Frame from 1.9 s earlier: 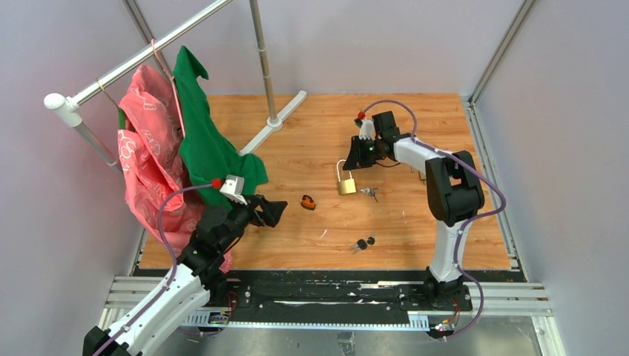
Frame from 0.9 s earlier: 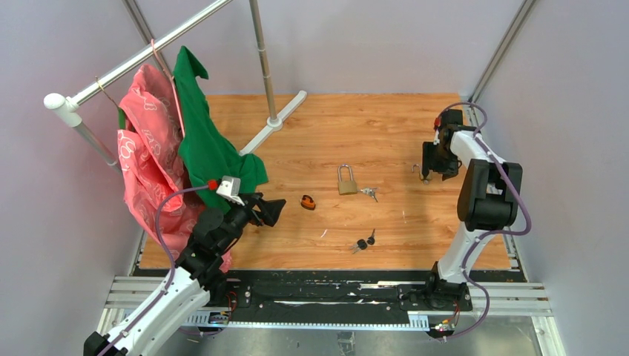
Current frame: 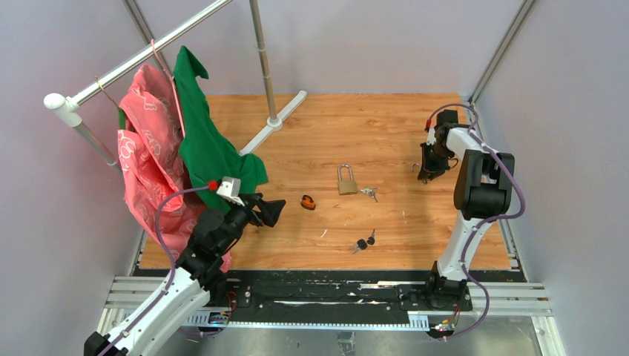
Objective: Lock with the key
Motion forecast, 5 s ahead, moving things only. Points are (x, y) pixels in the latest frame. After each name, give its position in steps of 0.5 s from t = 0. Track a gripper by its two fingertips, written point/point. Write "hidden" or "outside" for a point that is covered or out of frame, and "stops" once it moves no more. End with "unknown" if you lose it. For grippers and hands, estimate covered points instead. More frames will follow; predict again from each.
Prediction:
small brass padlock: (423, 174) (376, 172) (323, 172) (316, 185) (310, 197) (306, 203) (305, 206) (300, 208) (298, 210) (303, 210) (306, 209)
robot's left gripper: (262, 194)/(283, 199) (267, 195)/(283, 199) (278, 179)/(292, 198) (287, 199)/(292, 217) (293, 199)/(298, 210) (294, 201)/(297, 209) (295, 208)/(295, 208) (294, 205)/(294, 205) (294, 210)/(294, 210) (287, 192)/(296, 217) (297, 195)/(301, 207)
robot's right gripper: (423, 178)/(427, 178) (405, 162)/(412, 160) (322, 183)/(326, 175) (308, 211)/(310, 202) (308, 208)/(310, 199) (308, 208)/(310, 199) (307, 212)/(308, 203) (305, 222)/(309, 195) (298, 217)/(298, 216) (302, 218)/(302, 217) (303, 213)/(303, 211)

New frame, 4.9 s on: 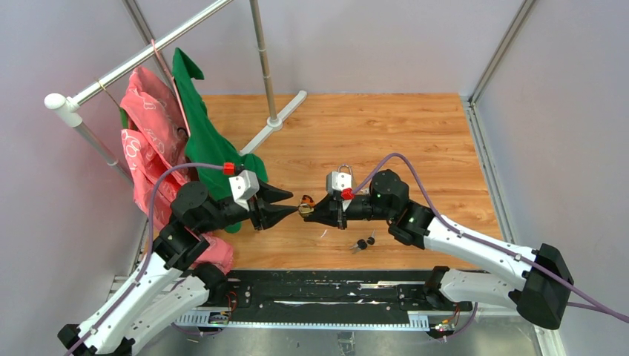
small brass padlock: (306, 209) (306, 207) (307, 207) (307, 209) (308, 212) (308, 219) (308, 225) (308, 230) (308, 230) (314, 231) (321, 231)
robot's left gripper: (293, 194)/(298, 207) (299, 192)/(304, 207) (305, 194)/(308, 203) (306, 202)/(306, 202) (308, 205)/(308, 205) (308, 223)/(308, 223) (306, 228)/(306, 228) (306, 230)/(306, 230) (306, 225)/(307, 232) (308, 223)/(311, 233) (313, 221)/(318, 234)
robot's right gripper: (304, 216)/(304, 214) (303, 210)/(303, 209) (303, 212)/(303, 211) (305, 214)/(305, 213) (305, 218)/(305, 217) (308, 231)/(308, 229) (308, 235)/(311, 222) (306, 231)/(306, 225) (307, 230)/(307, 230) (315, 230)/(315, 230) (323, 229)/(323, 229)

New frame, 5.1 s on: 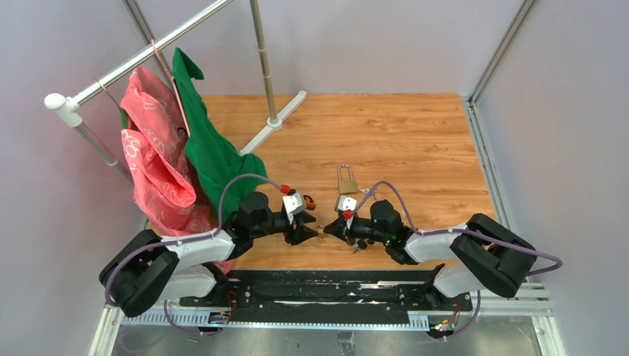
small brass padlock: (322, 231) (323, 232) (323, 232) (324, 233) (325, 233) (327, 232) (328, 230) (332, 230) (337, 230) stops
robot's left gripper: (314, 220)/(319, 233) (319, 224)/(320, 231) (321, 225)/(322, 229) (324, 229)/(324, 229) (324, 230)/(324, 230) (324, 228)/(324, 228) (326, 227)/(326, 227) (333, 228)/(333, 228) (336, 228)/(336, 228) (337, 230)/(337, 230) (341, 231)/(341, 231)
robot's right gripper: (323, 228)/(323, 228) (325, 229)/(325, 229) (325, 229)/(325, 229) (326, 229)/(326, 228) (324, 237)/(327, 230) (322, 234)/(322, 233) (324, 233)/(324, 233) (330, 233)/(331, 232) (335, 231)/(335, 231) stops

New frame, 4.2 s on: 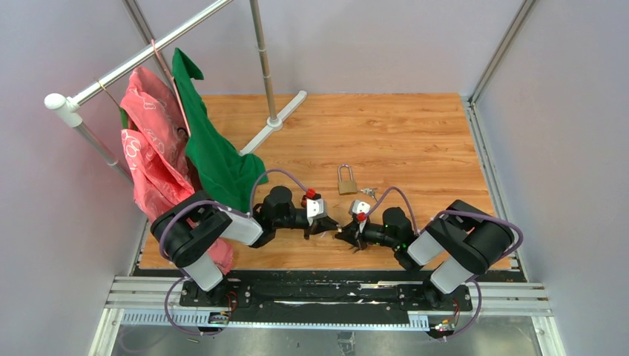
robot's left gripper: (337, 229)/(337, 229) (339, 231)/(339, 231) (340, 229)/(341, 230) (337, 215)/(339, 235) (337, 219)/(338, 225) (337, 223)/(337, 223) (340, 226)/(340, 226) (340, 226)/(340, 226) (332, 229)/(332, 229) (328, 235)/(328, 235) (328, 235)/(328, 235)
robot's right gripper: (335, 231)/(336, 231) (336, 231)/(337, 230) (339, 231)/(339, 230) (337, 225)/(337, 225) (337, 226)/(337, 225) (337, 227)/(337, 226) (339, 227)/(339, 226) (339, 227)/(341, 222) (338, 222)/(344, 211) (341, 223)/(349, 211) (334, 237)/(339, 224)

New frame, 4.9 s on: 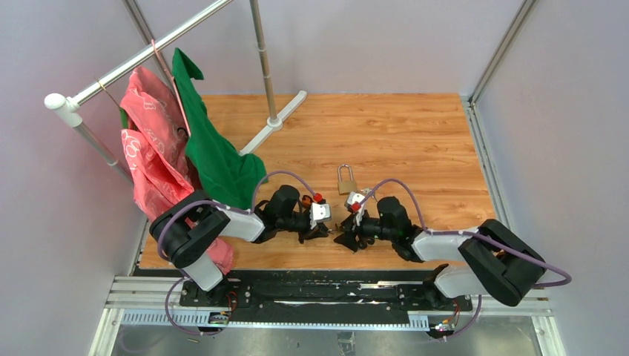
small brass padlock: (338, 228) (338, 227) (337, 226) (331, 216) (319, 225) (313, 227) (309, 227) (309, 226) (310, 220) (312, 216) (313, 215)
robot's left gripper: (328, 235)/(328, 235) (328, 235)/(328, 235) (327, 228)/(327, 228) (317, 222)/(317, 235) (301, 217)/(305, 235) (299, 220)/(304, 235) (301, 225)/(301, 225) (300, 225)/(301, 228) (301, 222)/(301, 222) (303, 217)/(303, 217) (304, 217)/(304, 217)
robot's right gripper: (334, 238)/(340, 224) (336, 232)/(341, 222) (336, 227)/(336, 226) (332, 216)/(332, 215) (326, 230)/(326, 228) (315, 224)/(315, 222) (311, 226)/(311, 225) (310, 229)/(310, 227) (312, 236)/(308, 212) (319, 220)/(319, 200) (318, 219)/(317, 201)

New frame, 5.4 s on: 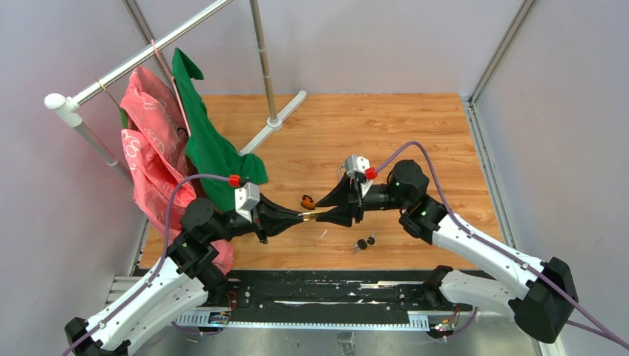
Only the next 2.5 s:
small brass padlock: (312, 215) (311, 214) (310, 211) (310, 208) (309, 205) (309, 201)
robot's left gripper: (303, 217)/(303, 217) (303, 215)/(303, 215) (304, 210)/(304, 210) (307, 204)/(307, 204) (310, 201)/(310, 201) (308, 199)/(308, 199)
robot's right gripper: (316, 218)/(315, 206) (313, 215)/(313, 215) (309, 210)/(309, 209) (309, 204)/(309, 204) (310, 200)/(310, 199) (307, 198)/(307, 197)

